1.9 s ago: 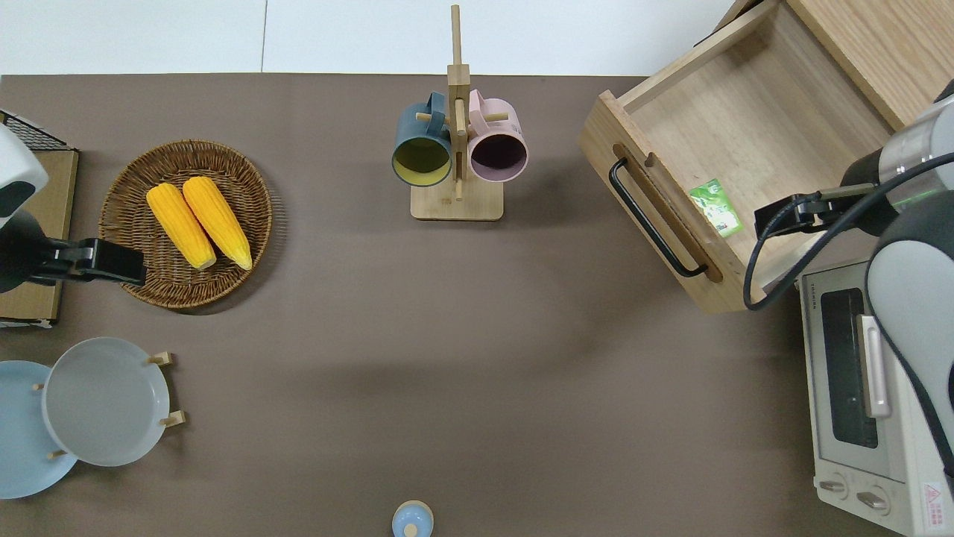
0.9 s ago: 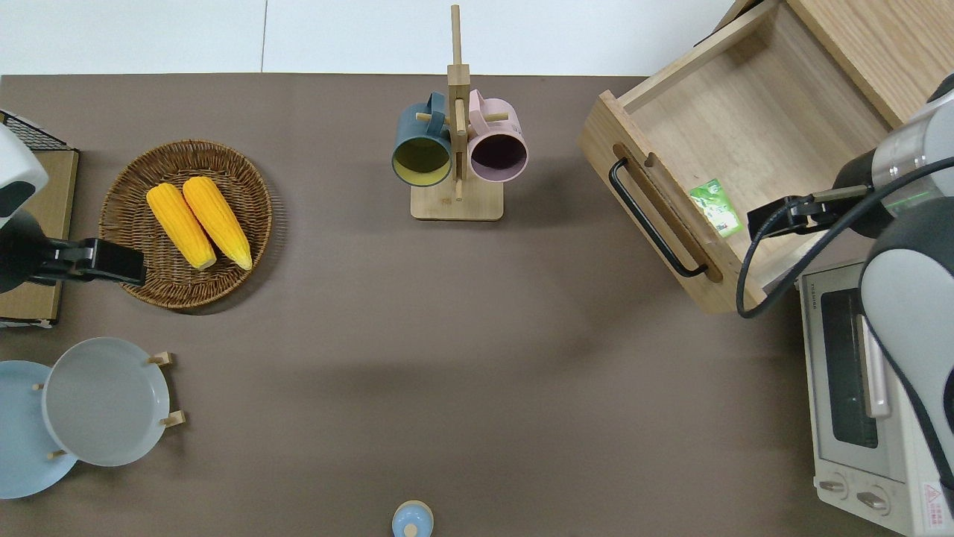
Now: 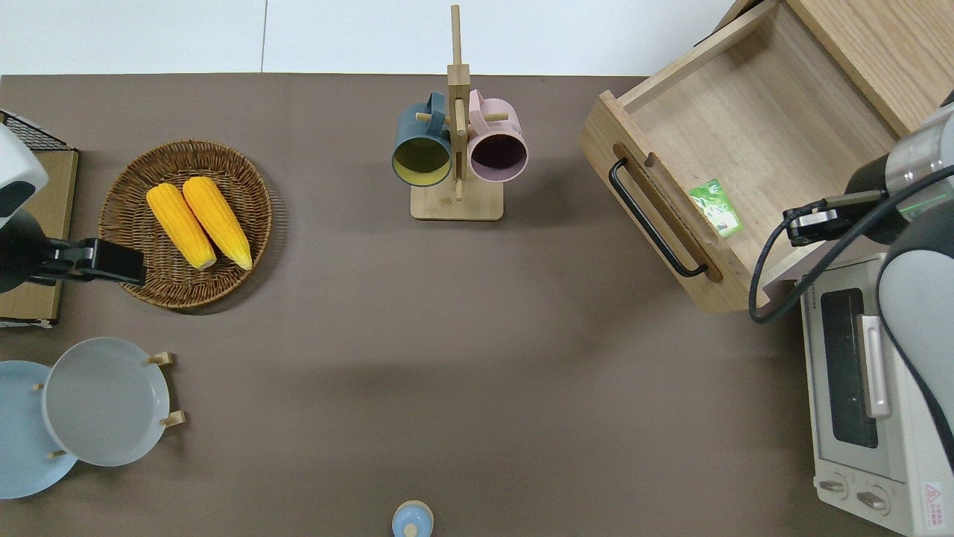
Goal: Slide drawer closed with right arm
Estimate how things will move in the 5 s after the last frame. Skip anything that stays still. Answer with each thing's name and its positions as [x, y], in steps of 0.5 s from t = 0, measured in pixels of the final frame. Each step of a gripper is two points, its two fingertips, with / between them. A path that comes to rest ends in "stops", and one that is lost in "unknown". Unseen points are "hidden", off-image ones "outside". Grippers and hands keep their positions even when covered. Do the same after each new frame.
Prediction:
wooden drawer with black handle: [750, 154] [750, 154] [750, 154] [750, 154] [750, 154] [750, 154] [750, 154] [750, 154] [750, 154] [768, 142] [800, 120]
right gripper: [786, 218]/[790, 237] [764, 243]/[767, 262] [742, 268]/[743, 286] [713, 286]/[714, 303] [654, 275]/[659, 291] [616, 256]/[625, 271] [626, 226]/[636, 241] [646, 213]/[656, 228] [655, 208]/[665, 223] [672, 196]/[682, 211] [702, 175]/[712, 190]

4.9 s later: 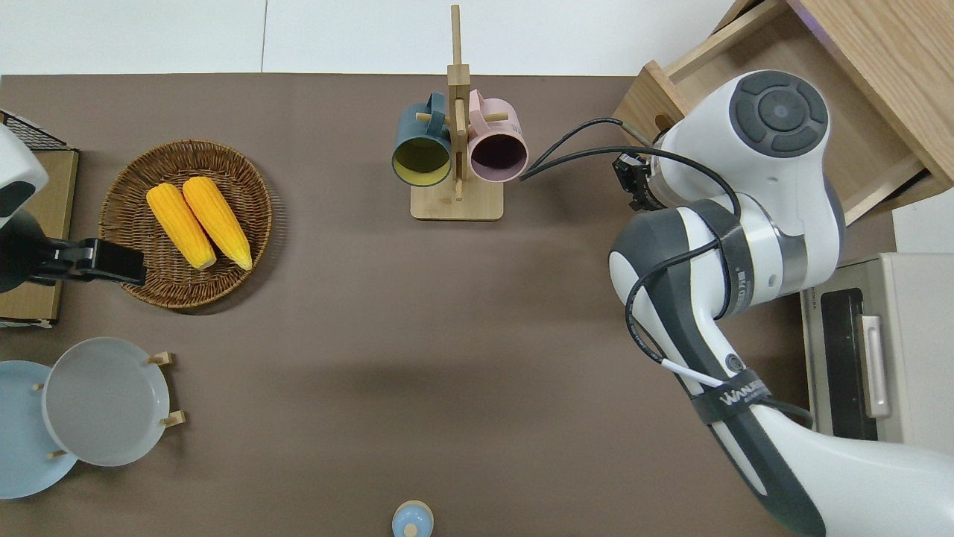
wooden drawer with black handle: [796, 122] [825, 103] [854, 83] [881, 65] [893, 56] [896, 54] stops
right gripper: [698, 178]/[708, 192] [730, 157]/[740, 172] [761, 138]/[772, 153] [790, 120]/[801, 135] [804, 110]/[814, 125] [806, 108]/[816, 123] [808, 106]/[819, 121] [793, 113]/[803, 128] [762, 136]/[772, 151] [766, 179]/[774, 195] [770, 222]/[776, 240]

